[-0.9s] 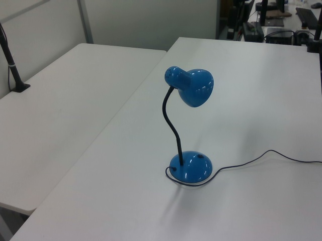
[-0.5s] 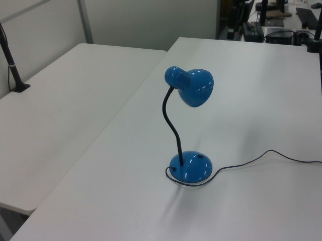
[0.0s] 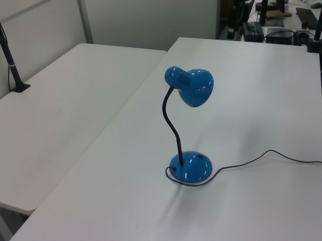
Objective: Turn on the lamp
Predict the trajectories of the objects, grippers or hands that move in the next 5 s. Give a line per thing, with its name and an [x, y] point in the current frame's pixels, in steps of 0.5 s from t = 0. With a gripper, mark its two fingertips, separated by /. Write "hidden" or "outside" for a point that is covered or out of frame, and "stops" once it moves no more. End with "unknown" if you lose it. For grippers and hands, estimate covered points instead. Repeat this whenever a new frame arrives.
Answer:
gripper: [235, 31]/[230, 39] [237, 34]/[238, 42] [247, 46]/[253, 53] [254, 78]/[254, 79] [239, 108]/[239, 108] [224, 126]/[224, 127] [213, 142]/[213, 142] [208, 146]/[208, 146] [205, 150]/[205, 150] [204, 153]/[204, 153] [201, 152]/[201, 152]

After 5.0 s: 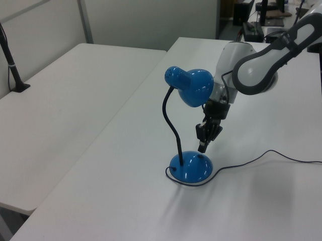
gripper: [202, 152]/[201, 152] [201, 154]/[201, 154] [201, 156]/[201, 156] [198, 155]/[198, 155] [198, 155]/[198, 155] [198, 155]/[198, 155] [197, 156]/[197, 156] [198, 157]/[198, 157] [210, 145]/[209, 145] [233, 116]/[225, 120] [237, 80]/[230, 89]

